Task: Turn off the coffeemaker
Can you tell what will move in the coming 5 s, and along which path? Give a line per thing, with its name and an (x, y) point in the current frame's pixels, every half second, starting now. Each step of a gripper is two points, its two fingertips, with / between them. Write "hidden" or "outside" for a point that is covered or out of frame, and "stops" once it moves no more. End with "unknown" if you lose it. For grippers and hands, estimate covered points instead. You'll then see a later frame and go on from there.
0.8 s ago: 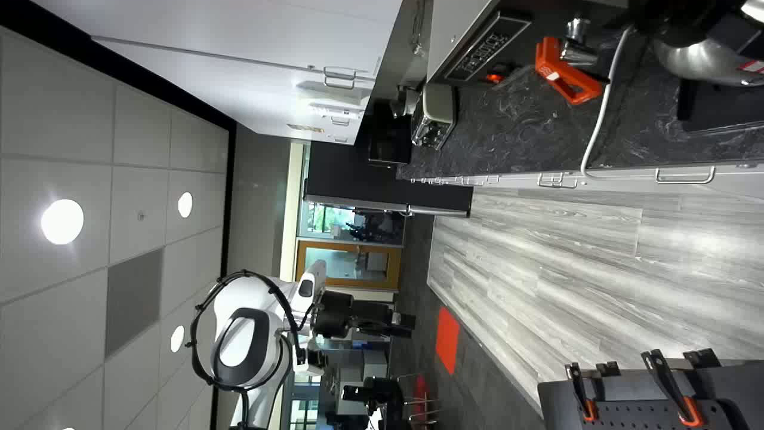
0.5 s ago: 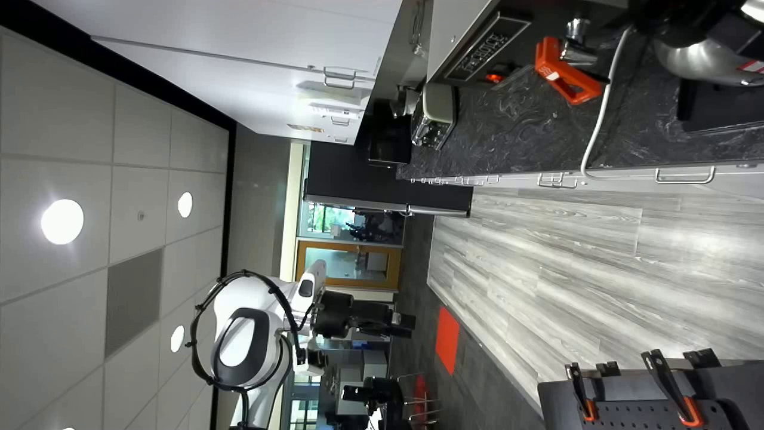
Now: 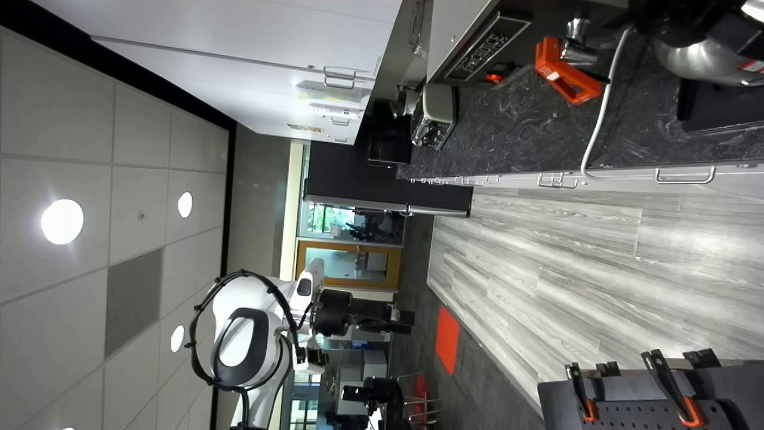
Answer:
gripper: (414, 318)/(410, 328) (416, 298)/(411, 306) (423, 264)/(414, 271) (435, 233)/(425, 249) (438, 239)/(430, 251) (433, 223)/(432, 227) (450, 192)/(450, 193) (456, 188)/(456, 188) (470, 157)/(469, 157) (489, 127)/(488, 128) (497, 110)/(497, 111)

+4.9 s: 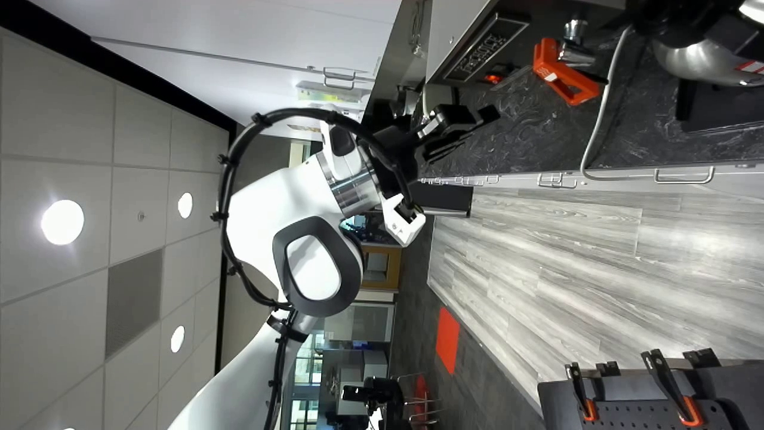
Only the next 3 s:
gripper: (496, 112)/(496, 112) (501, 100)/(501, 101) (503, 88)/(503, 89) (506, 84)/(506, 85) (503, 88)/(502, 88) (478, 133)/(478, 133) (458, 158)/(457, 159)

